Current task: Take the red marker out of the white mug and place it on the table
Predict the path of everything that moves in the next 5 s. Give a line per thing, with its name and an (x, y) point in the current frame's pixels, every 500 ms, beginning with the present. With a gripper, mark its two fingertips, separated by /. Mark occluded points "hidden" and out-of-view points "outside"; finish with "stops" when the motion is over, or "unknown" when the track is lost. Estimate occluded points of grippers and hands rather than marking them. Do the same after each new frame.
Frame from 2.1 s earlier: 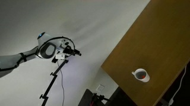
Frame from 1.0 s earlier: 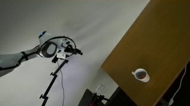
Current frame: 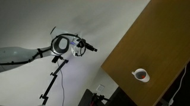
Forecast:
gripper: (97, 50)/(93, 47) (104, 50)/(102, 46) (107, 50)/(106, 44) (107, 51)/(107, 45) (106, 58)/(109, 50) (108, 63)/(114, 54) (114, 66)/(119, 57) (122, 64)/(126, 55) (128, 70)/(132, 60) (131, 75)/(136, 66) (131, 75)/(136, 66)

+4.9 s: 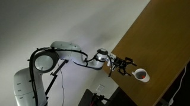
red marker: (143, 78) (143, 78) (143, 78) (143, 78) (143, 78) (143, 78) (144, 78) (144, 77) (144, 76) (142, 76) (140, 74)
gripper: (131, 75)/(136, 66) (132, 76)/(138, 67) (134, 79)/(140, 70) (136, 81)/(143, 72) (139, 81)/(146, 72) (142, 80)/(147, 73) (143, 79)/(147, 74) (145, 77)/(147, 75) (145, 77)/(146, 75) (144, 76)/(146, 74) (141, 76)/(142, 73)

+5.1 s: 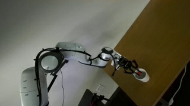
red marker: (140, 74) (135, 71) (132, 64) (128, 54) (123, 48) (121, 48) (117, 46) (114, 45) (113, 46) (113, 49) (114, 52)
gripper: (140, 75)/(141, 73) (135, 72)/(137, 69) (132, 65)/(134, 62) (130, 54)/(130, 51) (124, 47)/(124, 45) (122, 46)/(122, 44) (121, 46)/(120, 44) (115, 43)/(115, 42) (113, 42)/(113, 41) (114, 43)/(114, 42) (116, 47)/(115, 47)

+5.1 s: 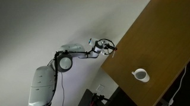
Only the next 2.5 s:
red marker: (114, 53) (116, 57) (117, 58) stops
gripper: (117, 49)/(116, 48) (119, 53)/(118, 53) (120, 55)/(119, 54) (121, 53)/(118, 51) (120, 46)/(117, 44) (120, 45)/(116, 43)

